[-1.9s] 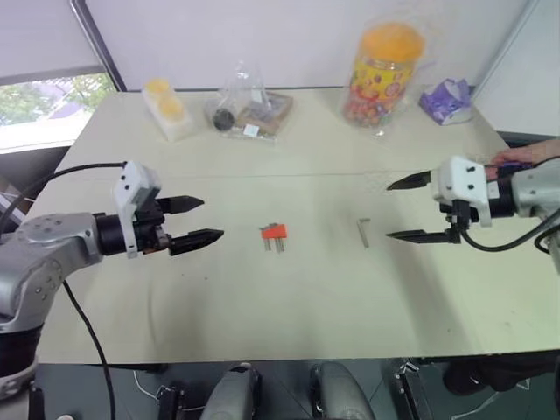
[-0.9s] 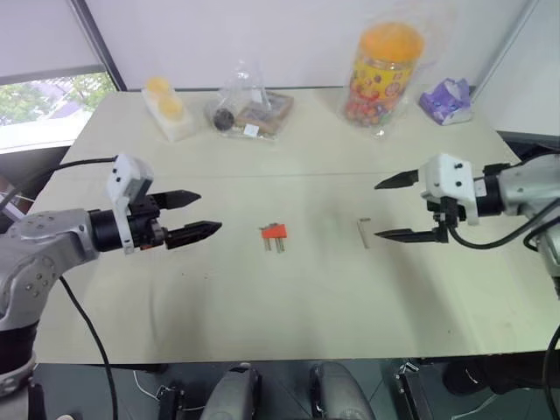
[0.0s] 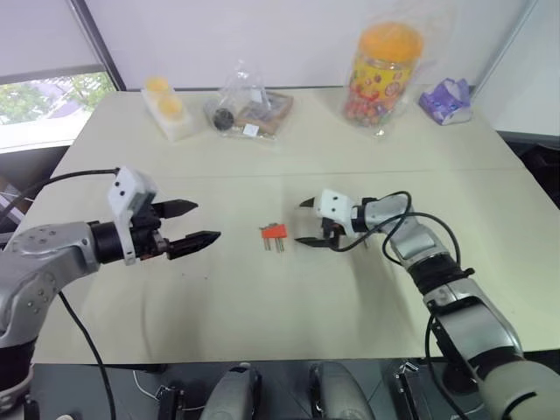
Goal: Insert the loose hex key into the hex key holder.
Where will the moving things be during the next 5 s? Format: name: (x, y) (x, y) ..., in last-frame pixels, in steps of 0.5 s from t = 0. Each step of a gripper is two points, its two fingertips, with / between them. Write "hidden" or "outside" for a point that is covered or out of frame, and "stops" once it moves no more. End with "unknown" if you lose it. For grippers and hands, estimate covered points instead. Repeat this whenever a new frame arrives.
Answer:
orange hex key holder: (274, 234) (269, 234) (266, 235) (265, 236) (261, 237) (275, 172) (267, 178) (259, 183) (260, 181) (261, 181) (256, 172)
left gripper: (198, 205)/(221, 234) (198, 207)/(220, 235) (198, 207)/(222, 235) (200, 209)/(224, 237) (200, 211)/(225, 239) (210, 171)/(233, 192) (230, 170)/(250, 192) (251, 168)/(267, 192) (252, 171)/(267, 185) (251, 174)/(265, 182) (246, 166)/(260, 173)
right gripper: (298, 206)/(294, 240) (288, 207)/(283, 241) (277, 214)/(272, 249) (275, 215)/(270, 249) (269, 228)/(266, 242) (285, 163)/(284, 181) (277, 168)/(278, 186) (269, 172)/(272, 190) (269, 170)/(272, 187) (270, 166)/(273, 195) (297, 168)/(297, 206)

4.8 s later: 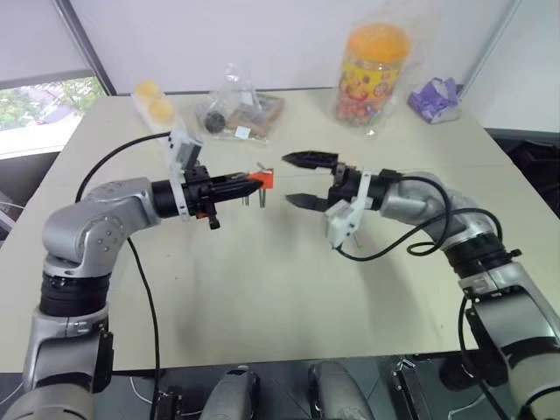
orange hex key holder: (259, 182) (250, 156) (242, 130) (248, 142) (250, 146) (251, 149) (256, 153) (260, 150) stops
silver hex key: (354, 231) (359, 231) (364, 231) (364, 231) (364, 231) (351, 182) (327, 114) (285, 88) (275, 99) (270, 102) (266, 106)
left gripper: (249, 175)/(263, 183) (242, 151)/(255, 157) (235, 128)/(246, 132) (242, 139)/(253, 144) (244, 143)/(255, 148) (245, 146)/(257, 151) (250, 150)/(262, 155) (254, 147)/(266, 152) stops
right gripper: (281, 157)/(285, 197) (321, 184)/(314, 219) (361, 210)/(343, 241) (360, 210)/(344, 240) (355, 213)/(343, 235) (349, 175)/(341, 179) (329, 106)/(322, 108) (287, 79)/(281, 81) (275, 89)/(268, 92) (270, 93)/(264, 95) (265, 96)/(259, 99)

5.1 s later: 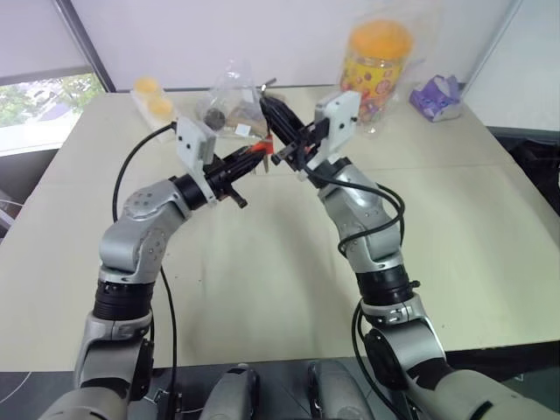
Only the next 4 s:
orange hex key holder: (260, 150) (261, 150) (262, 150) (261, 150) (263, 150) (293, 176) (321, 227) (315, 243) (313, 245)
silver hex key: (267, 106) (266, 106) (267, 107) (267, 113) (271, 134) (303, 174) (330, 227) (324, 244) (323, 247)
left gripper: (254, 146)/(266, 151) (255, 147)/(267, 152) (255, 147)/(268, 152) (255, 146)/(267, 151) (255, 146)/(267, 151) (285, 172)/(296, 177) (315, 221)/(324, 225) (305, 229)/(313, 233) (267, 198)/(282, 218)
right gripper: (266, 96)/(260, 99) (265, 97)/(259, 99) (266, 97)/(260, 100) (267, 103)/(261, 107) (297, 133)/(280, 146) (351, 163)/(328, 183) (376, 168)/(352, 189) (371, 169)/(348, 189) (374, 198)/(362, 226)

